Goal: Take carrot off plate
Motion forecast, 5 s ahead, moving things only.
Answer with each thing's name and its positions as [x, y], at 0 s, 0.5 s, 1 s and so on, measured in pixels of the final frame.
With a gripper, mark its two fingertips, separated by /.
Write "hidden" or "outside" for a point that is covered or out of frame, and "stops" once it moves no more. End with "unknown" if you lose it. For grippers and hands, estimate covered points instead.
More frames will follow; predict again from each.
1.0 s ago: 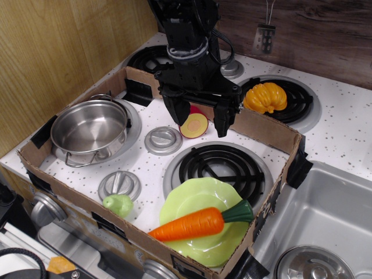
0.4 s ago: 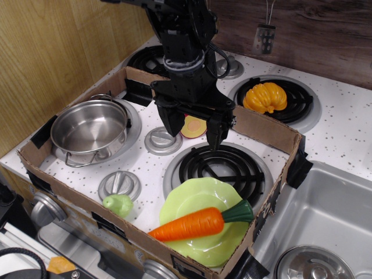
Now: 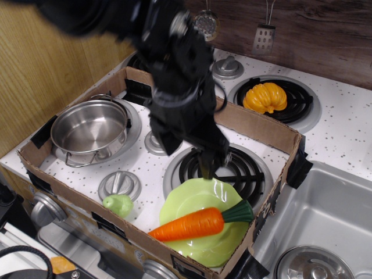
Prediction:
orange toy carrot: [203, 223] [203, 223] [203, 223] [202, 223] [202, 219] [210, 179] [218, 126] [226, 136] [234, 146] [235, 139] [234, 137]
black robot gripper: [169, 155]/[208, 178] [183, 198]/[204, 229] [191, 223]/[203, 259] [192, 229]/[198, 264] [192, 230]/[199, 263] [205, 184]/[214, 210] [215, 126]/[220, 148] [222, 136]/[221, 160] [230, 147]/[222, 171] [242, 132]/[237, 156] [257, 117]/[254, 143]

